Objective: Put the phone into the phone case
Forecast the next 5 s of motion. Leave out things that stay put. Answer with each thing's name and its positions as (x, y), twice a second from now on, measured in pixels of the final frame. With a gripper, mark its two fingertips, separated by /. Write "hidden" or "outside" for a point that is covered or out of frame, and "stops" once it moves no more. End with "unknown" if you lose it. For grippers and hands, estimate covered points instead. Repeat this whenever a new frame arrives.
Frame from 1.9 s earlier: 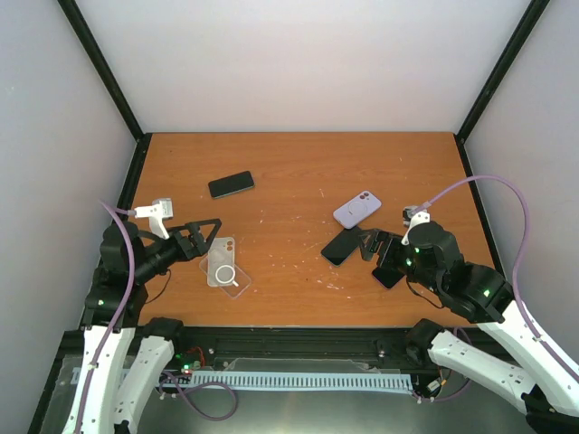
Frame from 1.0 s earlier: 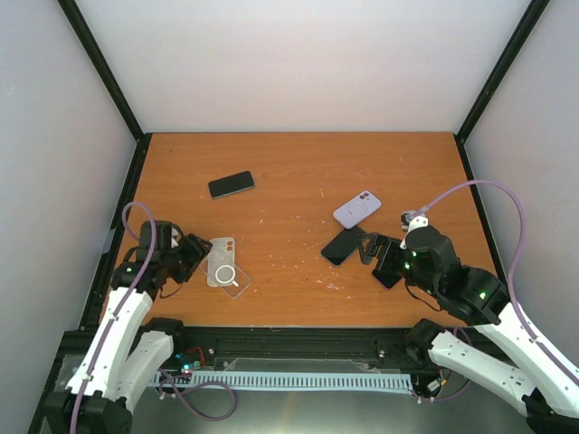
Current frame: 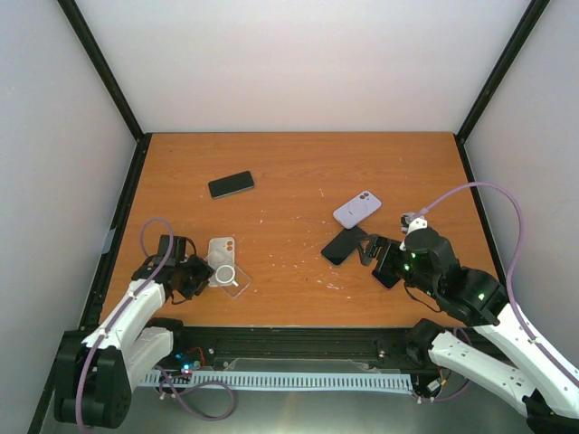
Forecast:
clear case with white ring: (225, 275) (223, 264) (232, 251) (266, 266) (286, 279) (290, 284) stops
black phone with pink edge: (394, 269) (394, 269) (394, 269) (394, 269) (394, 269) (394, 269) (394, 269) (394, 269) (385, 272) (354, 273) (314, 272)
robot's left gripper: (207, 280)/(213, 271) (209, 274)/(209, 274) (221, 249)/(221, 249) (259, 262)/(259, 262) (278, 274)/(278, 274) (271, 275)/(281, 272) (261, 273)/(285, 265) (258, 278)/(281, 271) (261, 280)/(281, 271) (253, 270)/(271, 260) (242, 269)/(263, 258)
robot's right gripper: (357, 238)/(388, 247) (354, 240)/(385, 249) (355, 244)/(387, 259) (380, 244)/(410, 265) (391, 251)/(417, 273) (387, 257)/(410, 278) (385, 256)/(407, 276) (387, 256)/(406, 273) (378, 260)/(398, 275) (343, 263)/(365, 272) (299, 264)/(320, 268)

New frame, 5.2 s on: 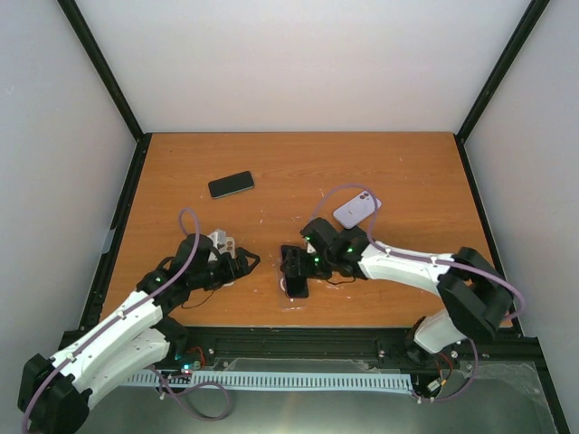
black phone with pink edge: (295, 271) (284, 277) stops
robot's left gripper: (235, 270)/(258, 258) (229, 269)/(252, 257) (227, 269)/(250, 257) (230, 272)/(252, 260) (248, 275)/(262, 267) (261, 282)/(273, 275) (269, 283)/(274, 280) (273, 282)/(277, 280) (269, 279)/(279, 274) (267, 293)/(274, 288) (276, 293)/(278, 292)
robot's right gripper: (282, 269)/(303, 271) (271, 277)/(293, 278) (275, 279)/(297, 281) (272, 277)/(301, 280) (289, 281)/(308, 282) (294, 287)/(304, 288) (293, 287)/(299, 287) (292, 287)/(298, 288) (296, 285)/(302, 287) (294, 292)/(301, 293) (296, 291)/(301, 292)

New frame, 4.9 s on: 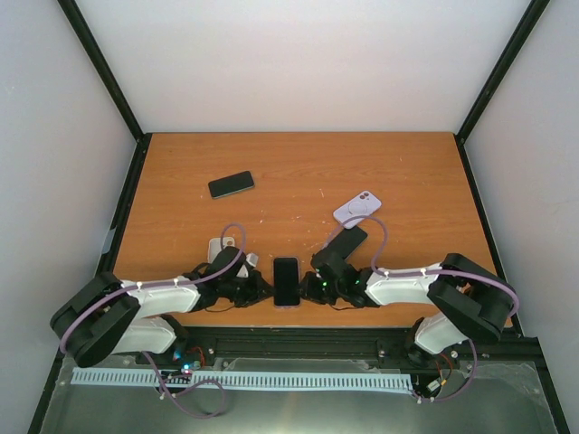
clear case with white ring: (287, 282) (285, 283) (285, 283) (284, 283) (281, 282) (277, 282) (278, 281) (280, 277) (282, 268) (281, 272) (280, 275)
black phone with pink edge: (287, 281) (285, 282) (285, 282) (284, 282) (281, 282) (277, 282) (278, 281) (280, 277) (282, 269) (280, 273) (280, 276)
robot's left gripper: (275, 293)/(276, 293) (272, 294)/(279, 290) (270, 293)/(278, 288) (269, 294)/(275, 291) (269, 294)/(275, 291) (267, 295)/(275, 290) (267, 295)/(275, 290) (263, 275)/(276, 266) (269, 265)/(270, 263) (271, 263)/(271, 263) (269, 259)/(266, 260)
robot's right gripper: (295, 291)/(299, 293) (293, 291)/(298, 293) (289, 280)/(295, 283) (293, 284)/(304, 288) (285, 284)/(295, 290) (280, 277)/(288, 284) (278, 288)/(283, 293) (284, 281)/(286, 282) (289, 275)/(290, 275) (289, 284)/(289, 284) (290, 289)/(289, 288)

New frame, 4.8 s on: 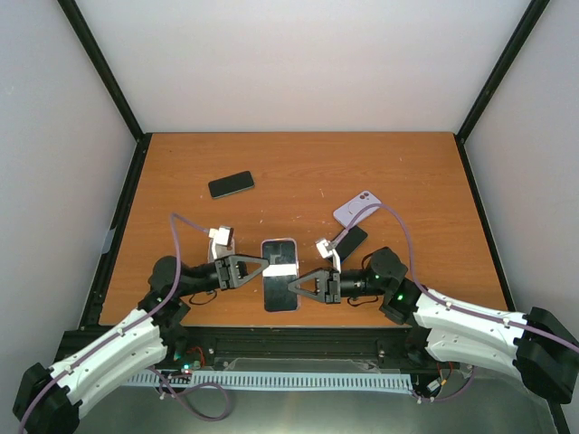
clear case with white ring: (280, 275) (280, 277) (286, 258) (287, 249) (287, 248) (286, 246) (284, 246) (284, 247) (289, 253) (292, 267) (291, 276)
black phone with pink edge: (280, 276) (280, 278) (285, 258) (286, 249) (287, 248) (286, 245) (284, 245) (284, 246) (289, 253) (292, 267) (290, 277)
robot's left gripper: (270, 261)/(268, 262) (269, 258)/(269, 258) (270, 261)/(271, 259) (272, 276)/(271, 273) (271, 272)/(271, 271) (271, 271)/(271, 269) (270, 267)/(270, 266) (269, 265)/(269, 264) (269, 263)/(270, 260) (250, 262)/(269, 252) (240, 272)/(264, 260)
robot's right gripper: (289, 286)/(289, 286) (289, 289)/(289, 288) (290, 272)/(290, 272) (292, 254)/(293, 255) (290, 255)/(291, 257) (288, 260)/(289, 265) (286, 265)/(287, 266) (286, 269)/(286, 270) (288, 272)/(289, 272) (295, 283)/(297, 284) (294, 293)/(296, 294)

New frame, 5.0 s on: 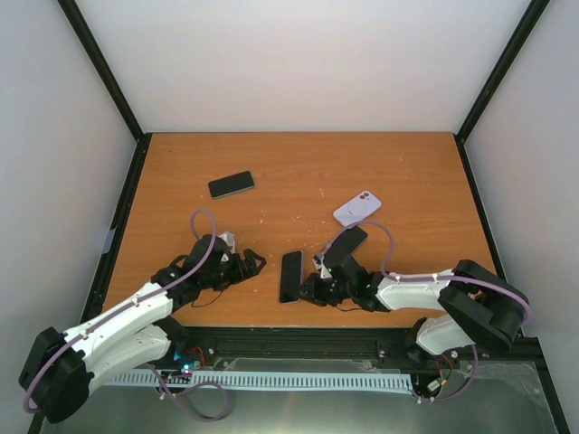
white phone case: (221, 261) (221, 261) (222, 260) (225, 259) (225, 259) (225, 259) (225, 259) (231, 257) (245, 252) (248, 245) (249, 244)
black phone: (344, 245) (344, 245) (344, 245) (344, 245) (344, 246) (344, 246) (345, 246) (352, 252) (364, 267) (359, 274) (348, 271)
robot's left gripper: (240, 272)/(264, 260) (224, 266)/(246, 249) (223, 270)/(245, 252) (236, 267)/(255, 249) (227, 267)/(247, 247) (209, 261)/(231, 239) (203, 265)/(225, 243) (213, 262)/(231, 247) (236, 262)/(245, 256) (237, 256)/(244, 251) (240, 253)/(241, 253)
robot's right gripper: (295, 293)/(297, 294) (302, 277)/(319, 284) (331, 252)/(359, 267) (331, 238)/(358, 254) (329, 236)/(353, 255) (333, 240)/(355, 259) (333, 239)/(355, 258) (341, 246)/(360, 261) (353, 264)/(375, 277) (347, 272)/(370, 281) (336, 274)/(359, 280)

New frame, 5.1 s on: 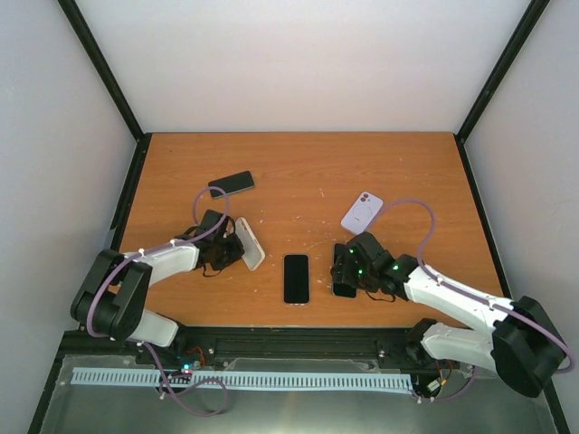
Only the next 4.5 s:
white phone case: (249, 244) (260, 271) (264, 277) stops
black phone: (345, 270) (329, 270) (295, 266) (265, 264) (260, 272) stops
robot's left gripper: (242, 254)/(242, 254) (249, 278)/(249, 278) (242, 284)/(255, 277) (219, 264)/(235, 244) (216, 263)/(233, 244) (227, 270)/(237, 257) (236, 271)/(243, 260) (244, 271)/(248, 265) (243, 272)/(245, 270) (240, 276)/(247, 267)
robot's right gripper: (333, 271)/(355, 278) (318, 273)/(340, 276) (285, 269)/(305, 270) (255, 267)/(275, 268) (248, 276)/(269, 278) (250, 277)/(271, 280) (250, 277)/(272, 280) (250, 277)/(272, 280) (248, 275)/(274, 278) (259, 269)/(276, 270)

